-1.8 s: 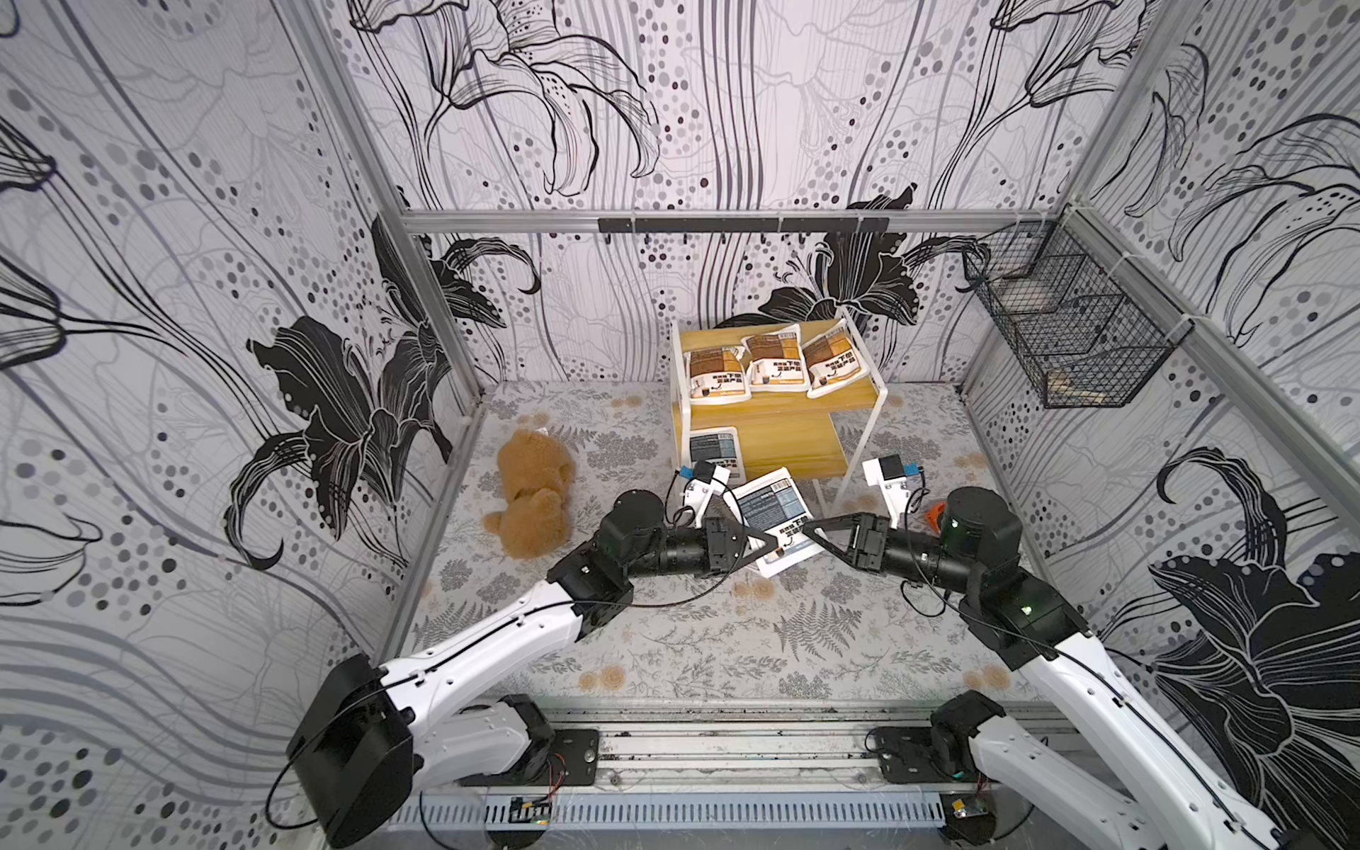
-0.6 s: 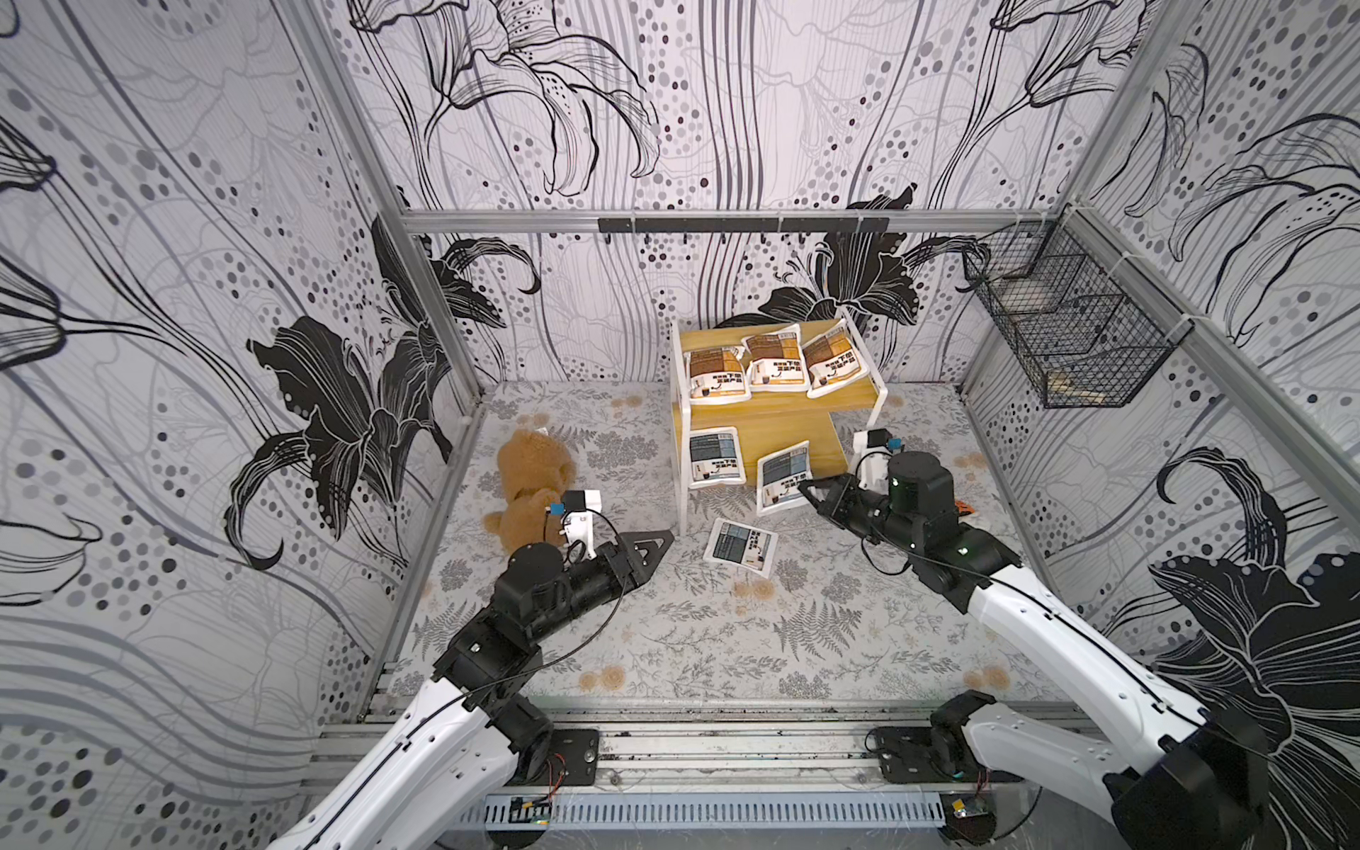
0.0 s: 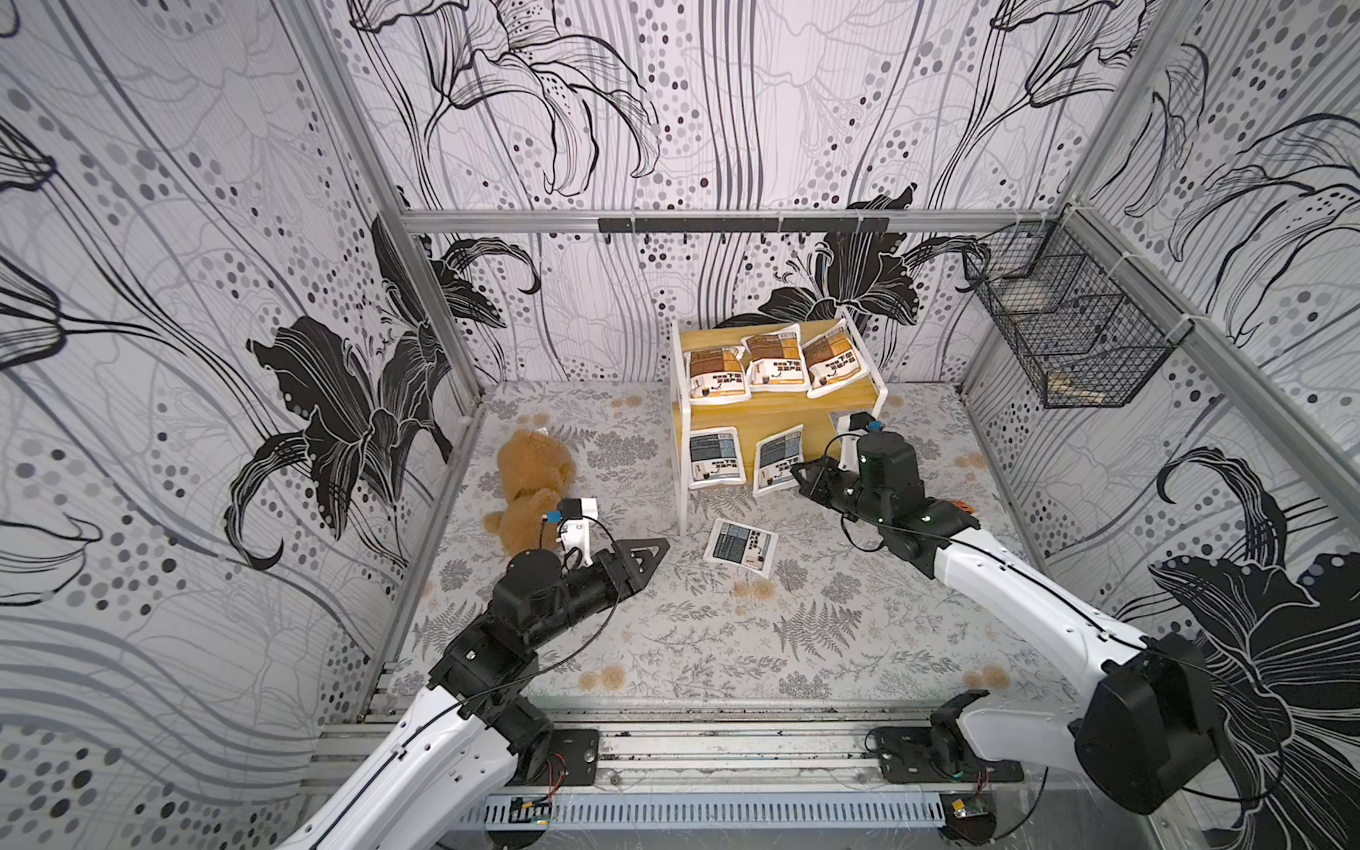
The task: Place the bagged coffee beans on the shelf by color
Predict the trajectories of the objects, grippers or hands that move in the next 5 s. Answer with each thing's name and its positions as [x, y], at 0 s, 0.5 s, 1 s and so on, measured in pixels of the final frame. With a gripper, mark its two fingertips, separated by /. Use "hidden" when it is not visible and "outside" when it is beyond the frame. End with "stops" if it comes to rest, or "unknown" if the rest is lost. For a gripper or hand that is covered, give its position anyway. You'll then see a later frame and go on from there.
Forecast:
blue coffee bag: [742, 546] [742, 546] [742, 546] [742, 546] [742, 546] [741, 546] [739, 546] [732, 548] [707, 558] [697, 565] [690, 565]
robot's left gripper: [654, 556]/[669, 547] [652, 559]/[667, 550] [652, 565]/[668, 555] [651, 570]/[667, 560] [648, 572]/[663, 562] [651, 582]/[667, 571] [671, 599]/[689, 586] [668, 605]/[685, 593] [671, 608]/[689, 595] [660, 597]/[679, 584] [660, 591]/[678, 578]
robot's right gripper: [794, 464]/[794, 464] [781, 453]/[800, 461] [787, 475]/[809, 483] [784, 506]/[785, 506] [765, 479]/[766, 479] [773, 521]/[783, 522] [760, 543]/[784, 548] [748, 531]/[772, 534] [705, 589]/[724, 586] [734, 568]/[756, 567] [707, 557]/[727, 555]

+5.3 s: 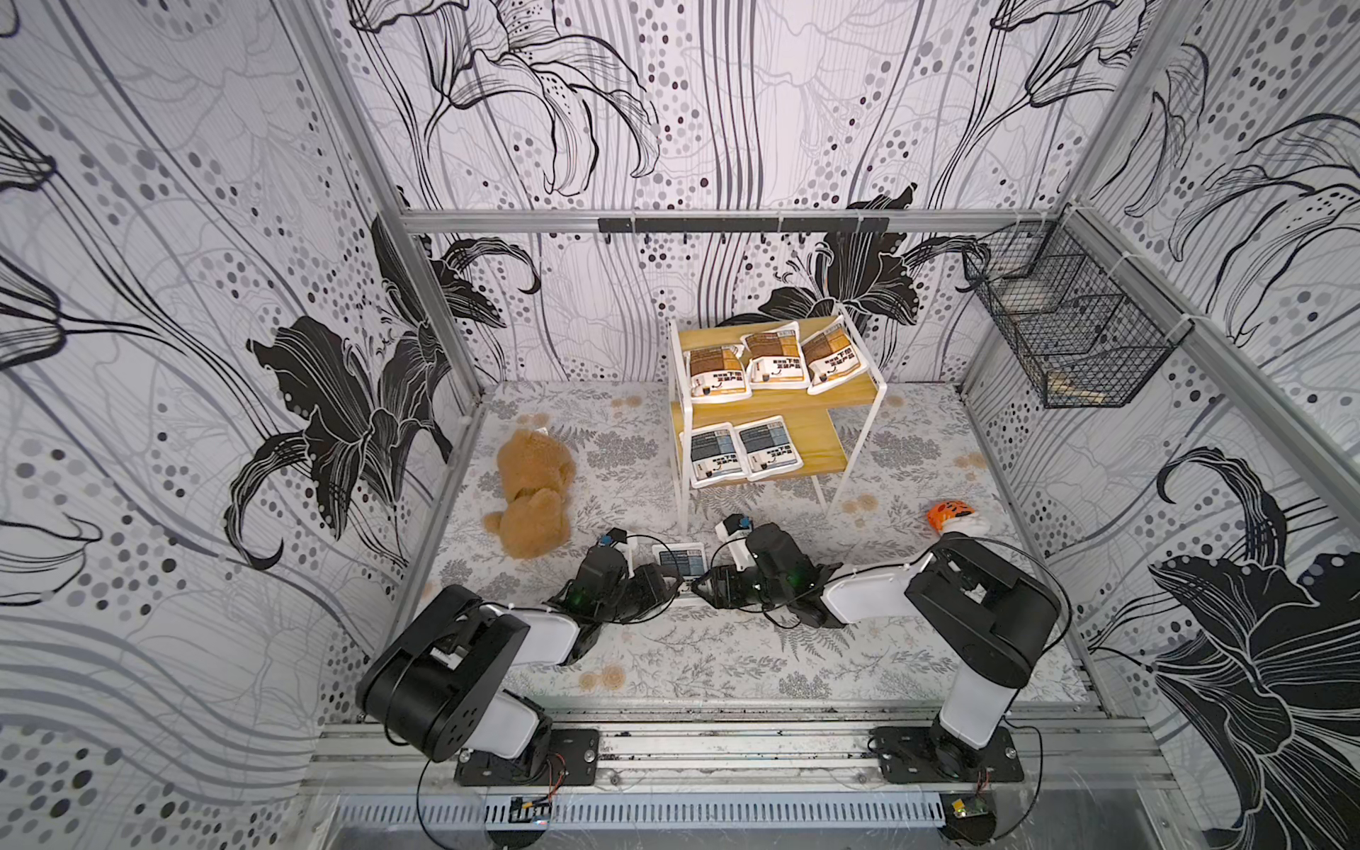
blue coffee bag: [680, 565] [698, 560] [716, 554] [736, 544] [759, 530] [775, 520] [781, 518] [786, 517] [791, 519] [796, 521] [803, 521]
robot's left gripper: [669, 587]/[682, 578] [675, 592]/[678, 590] [688, 579]/[690, 578] [740, 553]/[741, 551] [765, 538]/[767, 536] [769, 536]/[770, 534] [776, 536]/[777, 534] [775, 541]/[781, 534] [767, 542]/[777, 532] [754, 544]/[765, 533] [742, 551]/[752, 540]
robot's right gripper: [691, 582]/[709, 578] [699, 590]/[718, 588] [751, 583]/[771, 586] [771, 562]/[784, 567] [790, 545]/[797, 549] [789, 539]/[795, 543] [791, 537]/[793, 539] [796, 540]/[797, 540] [804, 541]/[805, 541] stops

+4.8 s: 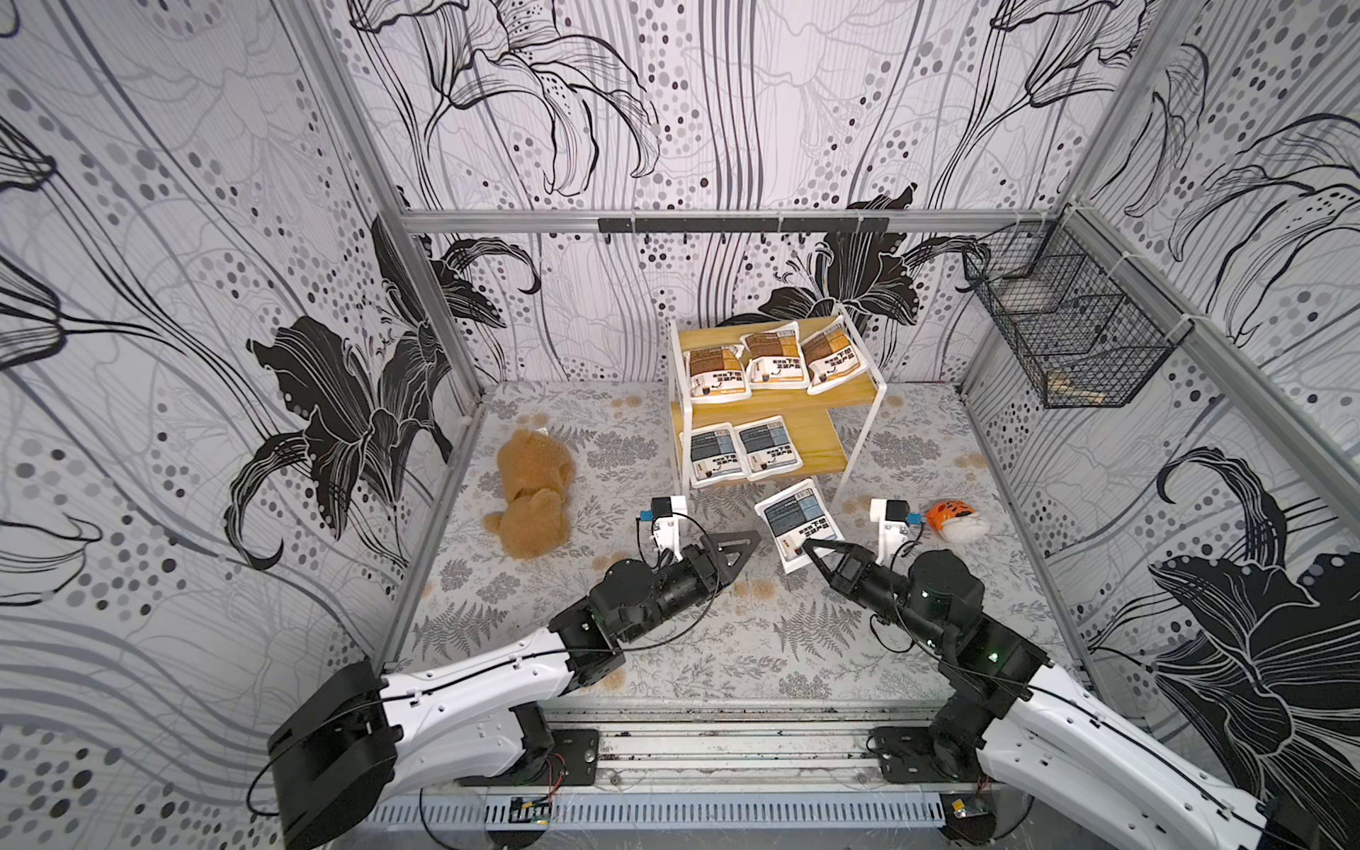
blue coffee bag: [799, 523] [806, 513] [811, 484] [812, 460] [810, 447] stops
robot's left gripper: [747, 546]/[757, 535] [727, 558]/[737, 547] [703, 566]/[713, 555] [687, 569]/[697, 558] [675, 575]/[686, 565] stops
robot's right gripper: [806, 543]/[807, 544] [811, 537]/[812, 538] [819, 502]/[820, 502] [817, 465]/[819, 466] [815, 449]/[817, 450] [812, 437]/[814, 438] [804, 432]/[826, 445] [807, 440]/[837, 460] [819, 458]/[849, 477] [814, 495]/[815, 495] [820, 466]/[820, 466]

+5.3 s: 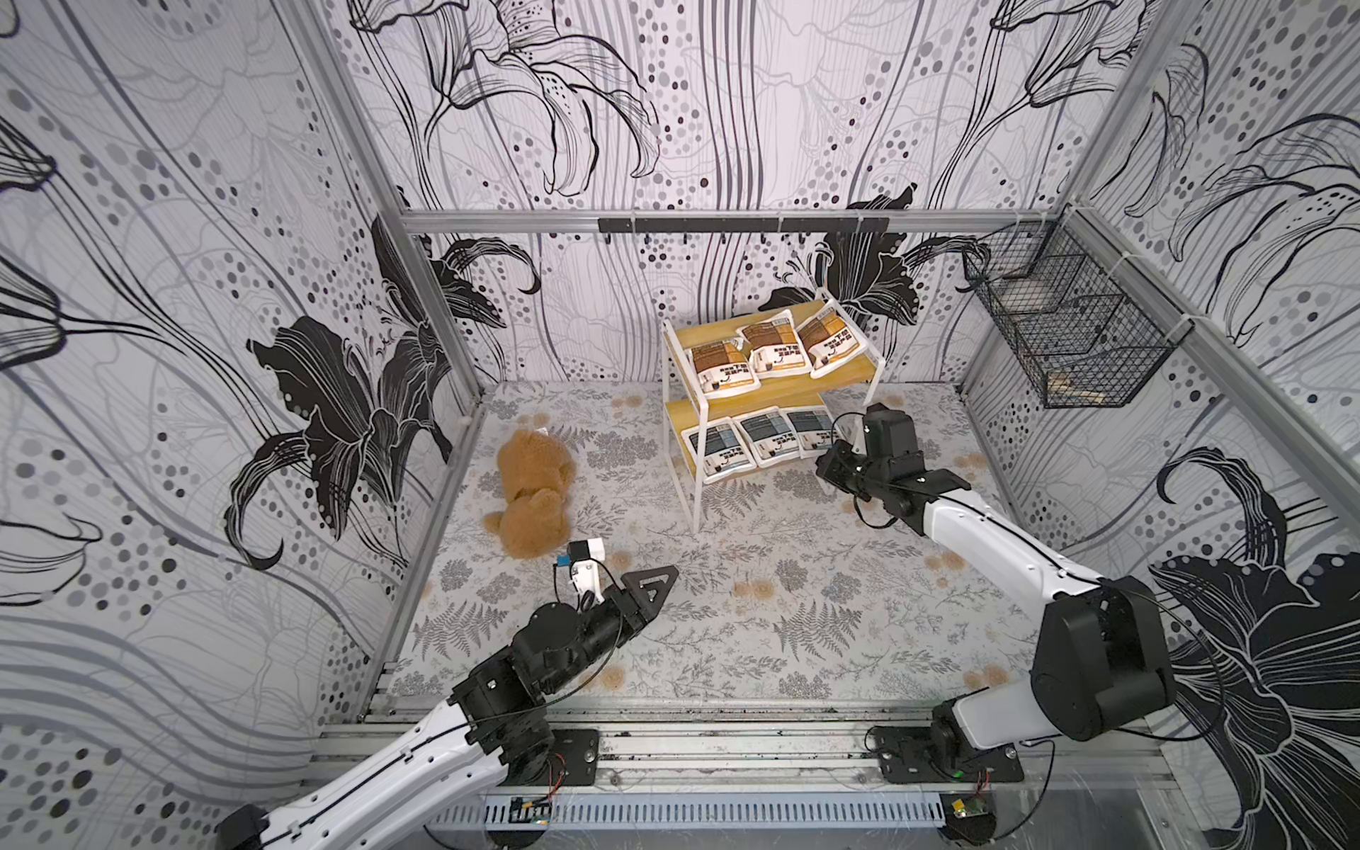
blue coffee bag: [767, 438] [767, 438] [767, 438] [766, 438] [760, 440] [743, 449] [733, 455] stops
blue coffee bag: [810, 429] [814, 429] [814, 429] [813, 430] [807, 435] [791, 451] [782, 461] stops
blue coffee bag: [718, 450] [718, 450] [718, 450] [717, 450] [710, 451] [691, 452] [680, 453] stops
two-tier wooden shelf: [767, 402] [767, 402] [767, 402] [766, 402] [760, 405] [746, 412] stops
orange coffee bag: [722, 368] [722, 368] [722, 368] [721, 368] [712, 368] [691, 370] [678, 372] stops
orange coffee bag: [773, 346] [773, 346] [773, 346] [773, 346] [766, 348] [751, 359] [742, 365] stops
orange coffee bag: [829, 340] [829, 340] [829, 340] [828, 340] [822, 345] [807, 362] [799, 372] stops
robot's left gripper: [665, 586]/[678, 574] [661, 587]/[675, 575] [662, 588]/[676, 575] [657, 587]/[670, 575] [655, 586]/[670, 575] [653, 585]/[669, 575] [645, 577]/[667, 564] [596, 562]/[635, 546] [562, 543]/[618, 534] [516, 519]/[569, 505] [529, 505]/[580, 497]
robot's right gripper: [820, 455]/[821, 455] [830, 478]/[845, 487] [888, 463]/[901, 478] [884, 423]/[894, 437] [855, 417]/[863, 428] [820, 455]/[829, 463] [862, 469]/[876, 482] [875, 479]/[896, 488] [887, 490]/[919, 494] stops

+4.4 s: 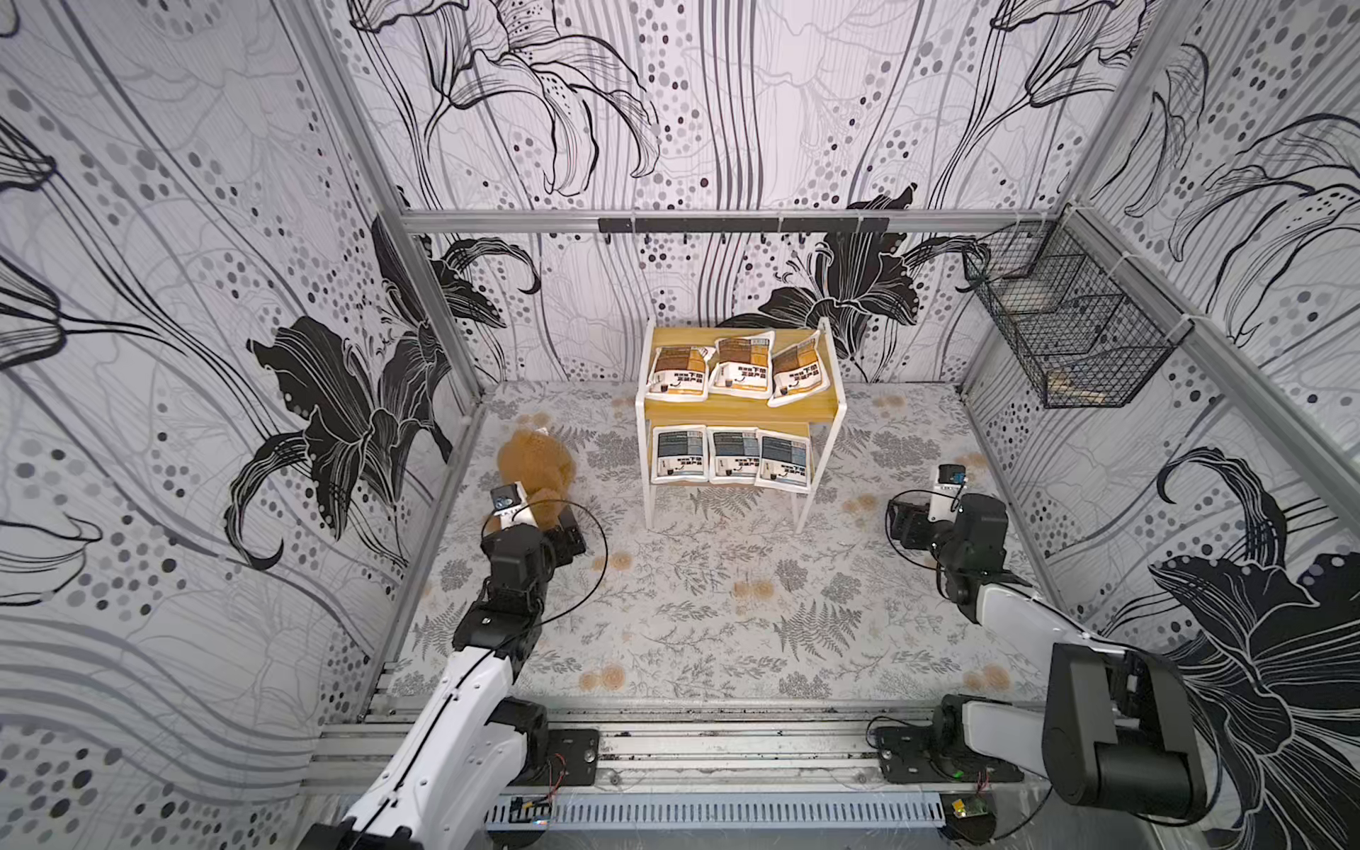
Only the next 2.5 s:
robot's left gripper: [514, 524]/[568, 509] [530, 507]/[581, 498] [526, 507]/[576, 500] [532, 493]/[581, 489] stops

